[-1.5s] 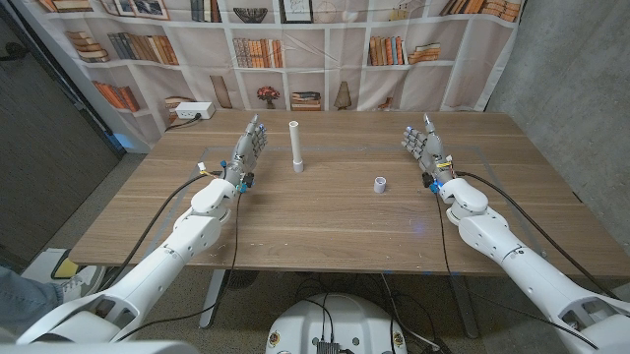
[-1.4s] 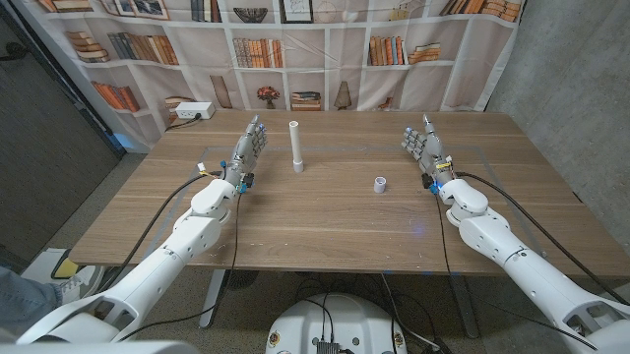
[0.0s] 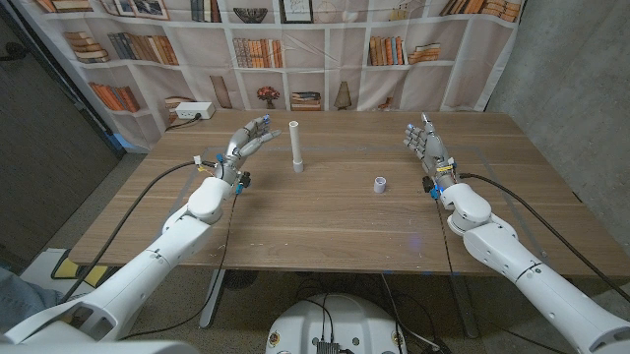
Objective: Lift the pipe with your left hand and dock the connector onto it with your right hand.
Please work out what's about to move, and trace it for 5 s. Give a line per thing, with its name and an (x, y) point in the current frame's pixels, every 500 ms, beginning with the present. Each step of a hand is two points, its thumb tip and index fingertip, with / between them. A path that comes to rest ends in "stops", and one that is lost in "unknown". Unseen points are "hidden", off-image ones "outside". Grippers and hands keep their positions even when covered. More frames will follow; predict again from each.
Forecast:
left robot hand: (280, 132)/(268, 117) (289, 139)/(280, 122) (299, 146)/(291, 128) (301, 149)/(293, 133) (301, 151)/(294, 137) (302, 152)/(296, 141) (302, 152)/(297, 145) (303, 153)/(297, 147) (304, 153)/(297, 148) (305, 149)/(298, 144) (307, 148)/(299, 142)
right robot hand: (423, 113)/(408, 126) (422, 113)/(408, 125) (421, 113)/(408, 125) (420, 115)/(408, 128) (419, 116)/(407, 129) (419, 117)/(406, 130) (418, 118)/(406, 131) (417, 119)/(406, 132) (415, 120)/(406, 132) (407, 130)/(407, 135) (394, 139)/(402, 134)

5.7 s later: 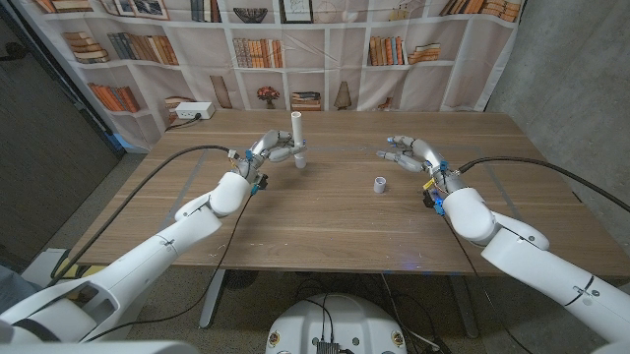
short white pipe connector: (380, 185) (380, 185) (380, 185) (380, 185) (380, 185) (380, 185) (380, 185) (380, 185) (381, 185) (381, 172) (380, 160)
right robot hand: (378, 153)/(388, 140) (373, 162)/(382, 145) (369, 168)/(376, 150) (371, 175)/(373, 157) (373, 181)/(373, 162) (375, 185)/(372, 168) (376, 187)/(372, 173) (377, 188)/(373, 179) (379, 188)/(373, 183) (379, 175)/(373, 170) (379, 162)/(373, 157)

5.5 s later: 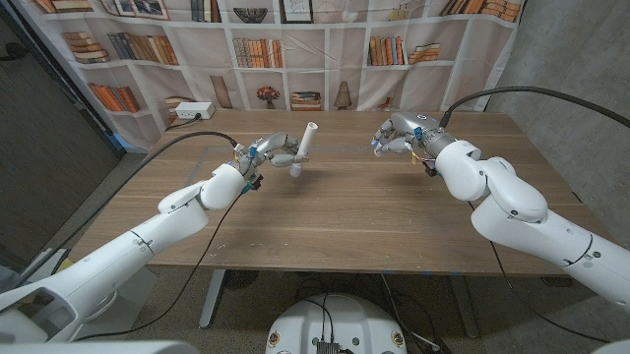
long white plastic pipe: (303, 150) (303, 148) (304, 145) (307, 144) (313, 141) (317, 141) (322, 142) stops
short white pipe connector: (380, 148) (370, 139) (359, 131) (350, 124) stops
left robot hand: (308, 158)/(301, 149) (305, 158)/(301, 147) (304, 156)/(302, 143) (309, 153)/(306, 140) (315, 151)/(310, 137) (320, 151)/(315, 137) (324, 151)/(319, 138) stops
right robot hand: (379, 148)/(373, 144) (371, 140)/(363, 134) (360, 133)/(353, 126) (352, 126)/(346, 118) stops

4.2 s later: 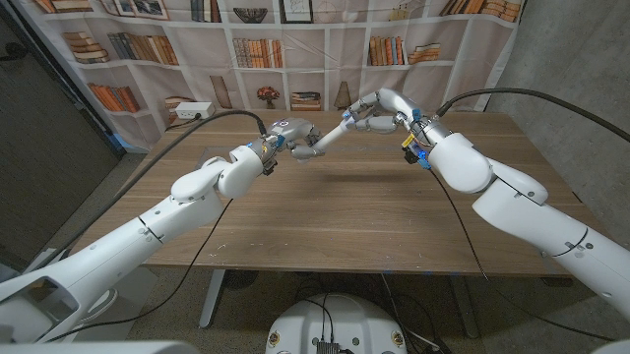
long white plastic pipe: (323, 142) (324, 141) (325, 141) (325, 141) (326, 141) (327, 141) (328, 141) (329, 141) (330, 142) (333, 142) (336, 142)
right robot hand: (350, 126)/(344, 116) (350, 124)/(345, 115) (350, 124)/(345, 115) (351, 123)/(345, 113) (350, 124)/(345, 115) (346, 127)/(343, 115) (343, 128)/(341, 114) (341, 129)/(341, 113) (340, 132)/(339, 112) (340, 125)/(341, 105) (340, 114)/(344, 96)

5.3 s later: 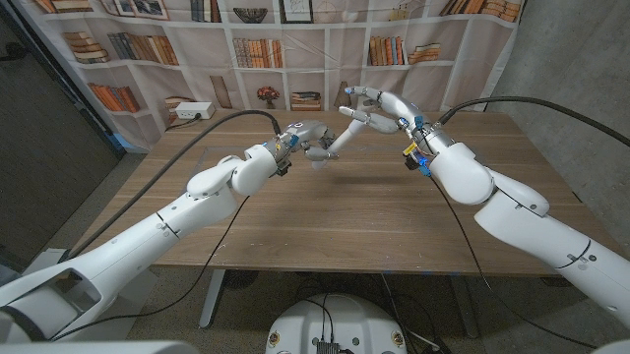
left robot hand: (338, 156)/(334, 141) (339, 157)/(334, 141) (340, 158)/(335, 142) (342, 159)/(337, 144) (344, 161)/(339, 145) (346, 159)/(341, 142) (348, 157)/(343, 140) stops
right robot hand: (340, 108)/(345, 90) (337, 102)/(344, 85) (334, 98)/(342, 82) (330, 95)/(339, 79) (326, 93)/(336, 76) (323, 92)/(334, 76) (321, 90)/(332, 76) (321, 88)/(333, 73) (321, 87)/(334, 71) (324, 84)/(336, 68) (328, 80)/(338, 65)

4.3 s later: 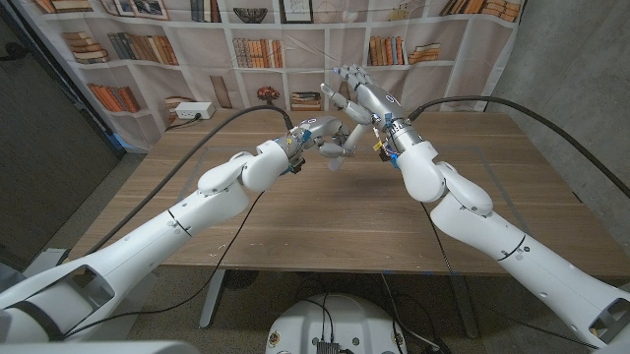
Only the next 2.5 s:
long white plastic pipe: (350, 143) (350, 142) (349, 142) (345, 141) (337, 138) (329, 135)
short white pipe connector: (365, 121) (366, 120) (367, 119) (363, 117) (353, 113) (343, 109)
left robot hand: (353, 154)/(348, 137) (352, 155)/(347, 137) (351, 155)/(346, 137) (347, 154)/(342, 137) (339, 152)/(333, 136) (331, 150)/(325, 134)
right robot hand: (322, 86)/(335, 69) (326, 81)/(337, 66) (330, 77)/(340, 64) (339, 74)/(345, 64) (355, 73)/(353, 70) (372, 71)/(362, 76)

